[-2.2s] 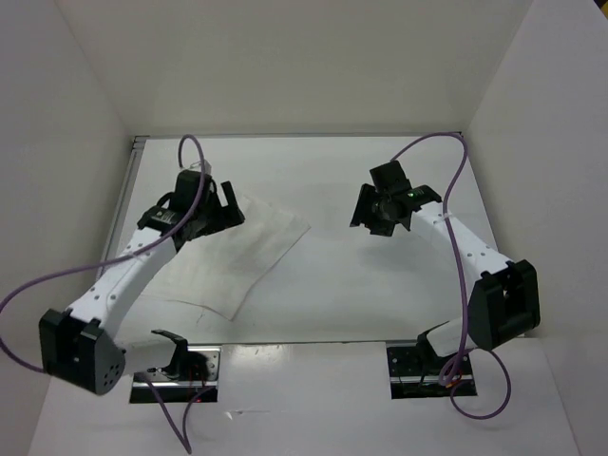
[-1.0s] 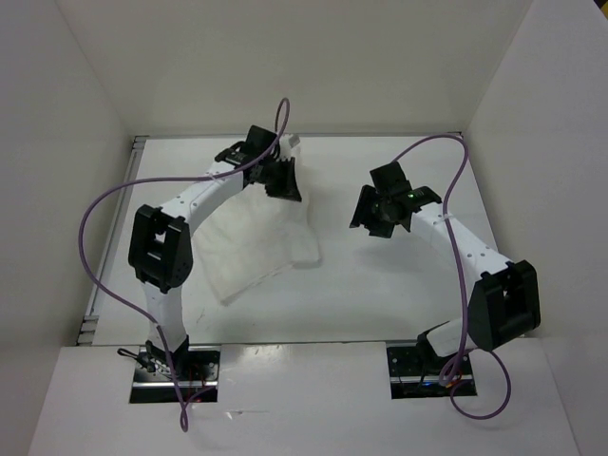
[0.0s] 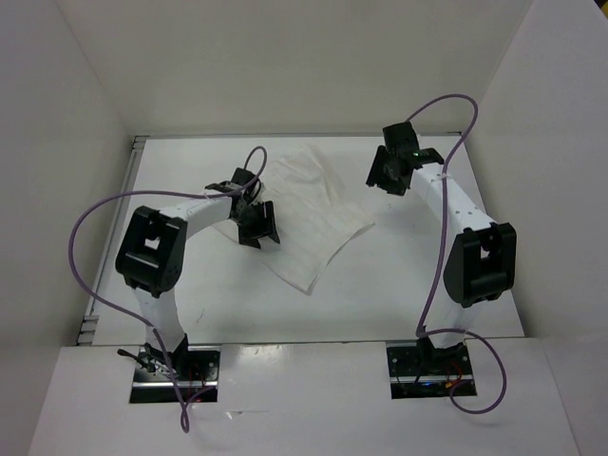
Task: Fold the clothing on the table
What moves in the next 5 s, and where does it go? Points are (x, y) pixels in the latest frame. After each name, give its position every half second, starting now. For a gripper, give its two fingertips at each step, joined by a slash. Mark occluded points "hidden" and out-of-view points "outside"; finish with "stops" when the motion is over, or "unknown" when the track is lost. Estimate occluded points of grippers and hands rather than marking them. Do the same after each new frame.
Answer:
white pleated skirt: (302, 217) (303, 203) (303, 198) (303, 198) (303, 200) (303, 204) (303, 206) (310, 196) (315, 203) (319, 145) (318, 184)
robot's left gripper: (262, 247)/(279, 242) (257, 218)/(273, 212) (251, 211)/(267, 205) (250, 213)/(269, 206) (249, 255)/(257, 251) (252, 267)/(259, 264) (247, 270)/(256, 267) (258, 252)/(258, 252) (258, 243)/(258, 243) (261, 130)/(261, 130) (254, 177)/(254, 177)
robot's right gripper: (371, 185)/(387, 190) (363, 208)/(371, 210) (363, 223)/(370, 226) (361, 220)/(361, 220) (358, 240)/(358, 240) (352, 249)/(352, 249) (352, 250)/(352, 250) (361, 239)/(361, 239) (371, 230)/(371, 230) (383, 126)/(383, 126) (376, 189)/(376, 189)

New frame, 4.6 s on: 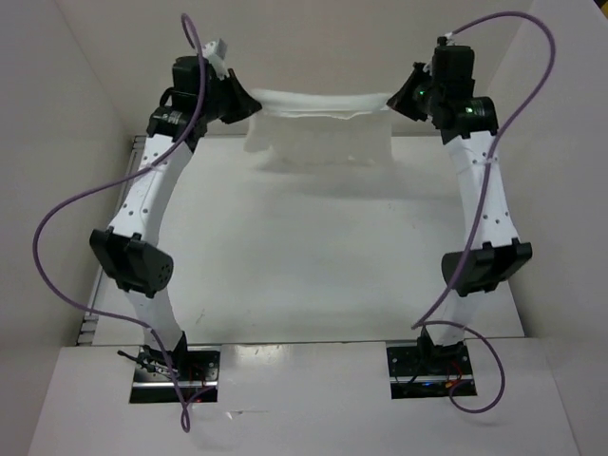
white pleated skirt: (320, 127) (317, 202) (297, 261) (245, 294) (237, 275) (239, 249) (239, 249) (237, 248) (239, 248) (306, 239) (316, 238)
robot's left gripper: (258, 104)/(258, 104) (251, 224)/(251, 224) (244, 251)/(244, 251) (202, 234)/(202, 234) (258, 203)/(258, 203) (254, 172)/(254, 172) (258, 177)/(258, 177) (248, 177)/(248, 177) (239, 178)/(239, 178) (250, 202)/(250, 202) (254, 200)/(254, 200)
robot's right gripper: (392, 102)/(392, 102) (367, 238)/(367, 238) (368, 276)/(368, 276) (409, 254)/(409, 254) (352, 193)/(354, 194) (312, 222)/(324, 221) (262, 214)/(275, 209) (238, 222)/(249, 215) (253, 249)/(253, 249) (329, 210)/(332, 210) (313, 186)/(328, 187)

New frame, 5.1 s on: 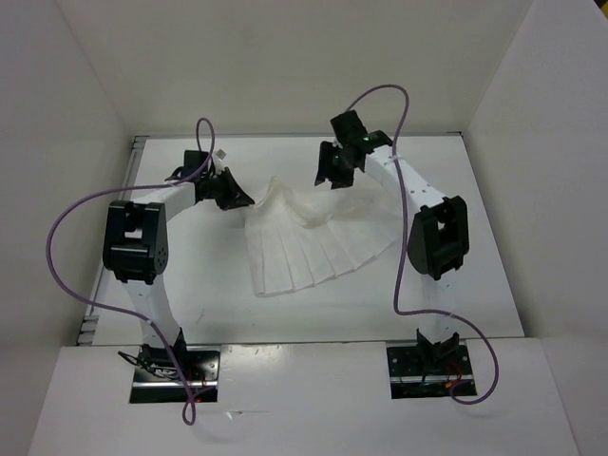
white pleated skirt: (316, 238) (321, 242) (325, 246) (329, 250) (329, 250) (328, 249) (323, 237) (316, 219) (314, 221) (317, 243) (319, 240)
robot's left gripper: (254, 202)/(254, 202) (265, 214)/(265, 214) (267, 218)/(267, 218) (267, 220)/(267, 220) (267, 220)/(267, 220) (267, 220)/(267, 220) (248, 211)/(248, 211) (245, 196)/(245, 196) (244, 106)/(244, 106) (250, 222)/(250, 222) (248, 282)/(248, 282)
robot's right gripper: (316, 184)/(331, 187) (313, 200)/(321, 211) (319, 204)/(326, 216) (328, 214)/(335, 225) (329, 224)/(335, 233) (324, 227)/(324, 227) (341, 192)/(341, 192) (357, 186)/(357, 186) (371, 104)/(371, 104) (362, 248)/(362, 248) (366, 306)/(366, 306)

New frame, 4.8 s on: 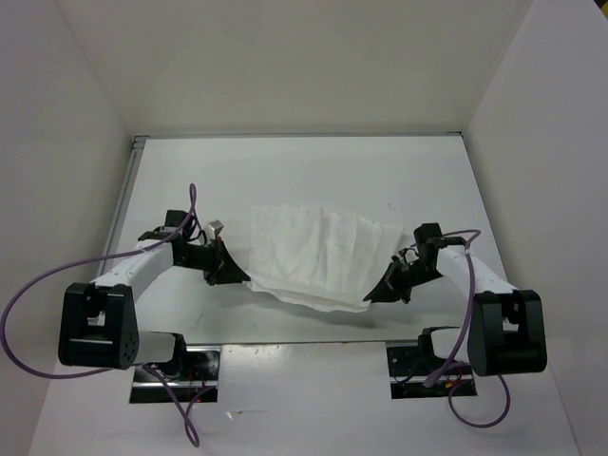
white pleated skirt: (318, 257) (320, 208) (322, 158) (324, 170) (326, 243) (324, 239) (323, 249) (320, 273) (324, 173) (331, 217) (338, 274)
robot's left gripper: (249, 279)/(249, 279) (248, 248)/(248, 248) (254, 126)/(254, 126) (256, 236)/(256, 236) (256, 278)/(256, 278) (256, 260)/(256, 260) (237, 234)/(237, 234) (258, 198)/(258, 198) (248, 136)/(248, 136) (252, 288)/(252, 288) (260, 251)/(260, 251)
robot's right gripper: (365, 301)/(365, 301) (368, 269)/(368, 269) (378, 134)/(378, 134) (370, 247)/(370, 247) (372, 289)/(372, 289) (377, 265)/(377, 265) (406, 245)/(406, 245) (377, 203)/(377, 203) (397, 145)/(397, 145) (375, 292)/(375, 292) (372, 298)/(372, 298)

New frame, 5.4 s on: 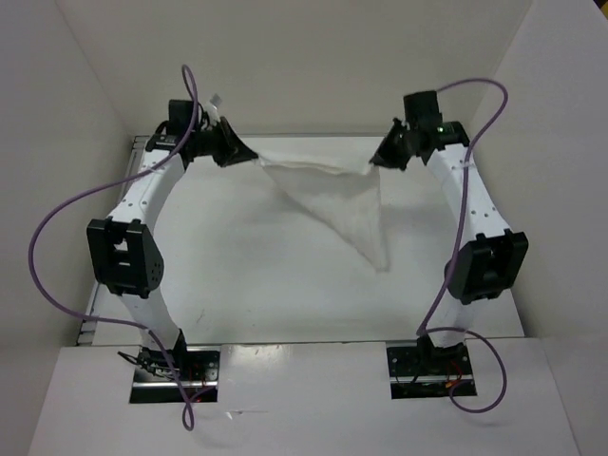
white pleated skirt: (340, 195) (319, 170) (312, 238) (317, 219) (322, 210) (319, 216) (318, 224) stops
robot's left gripper: (256, 156)/(256, 156) (242, 193)/(242, 193) (246, 272)/(246, 272) (258, 229)/(258, 229) (264, 213)/(264, 213) (253, 231)/(253, 231) (262, 219)/(262, 219) (241, 188)/(256, 172) (235, 231)/(253, 220) (249, 195)/(261, 190) (256, 205)/(265, 202)
robot's right gripper: (374, 162)/(374, 162) (358, 215)/(358, 215) (362, 283)/(362, 283) (375, 241)/(375, 241) (375, 232)/(375, 232) (373, 244)/(373, 244) (370, 226)/(370, 226) (382, 171)/(390, 178) (343, 204)/(352, 208) (350, 223)/(357, 225) (355, 232)/(361, 234)

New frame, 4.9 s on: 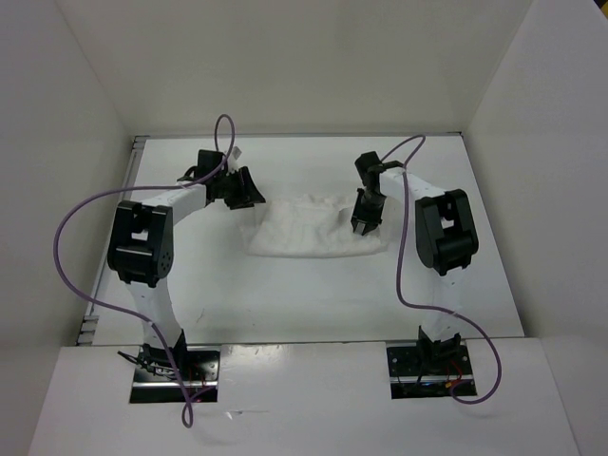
white pleated skirt: (317, 226) (317, 226) (314, 227) (310, 228) (308, 230) (307, 231) (304, 231) (296, 233) stops
robot's left gripper: (255, 204)/(265, 200) (262, 212)/(270, 209) (276, 211)/(276, 211) (258, 207)/(258, 207) (251, 224)/(251, 224) (250, 224)/(250, 224) (250, 224)/(250, 224) (228, 214)/(244, 208) (284, 229)/(284, 229) (303, 245)/(303, 245) (304, 258)/(304, 258)
robot's right gripper: (355, 231)/(362, 233) (354, 232)/(361, 235) (353, 233)/(360, 236) (351, 234)/(358, 237) (355, 217)/(375, 225) (362, 227)/(383, 242) (348, 222)/(364, 238) (349, 239)/(349, 239) stops

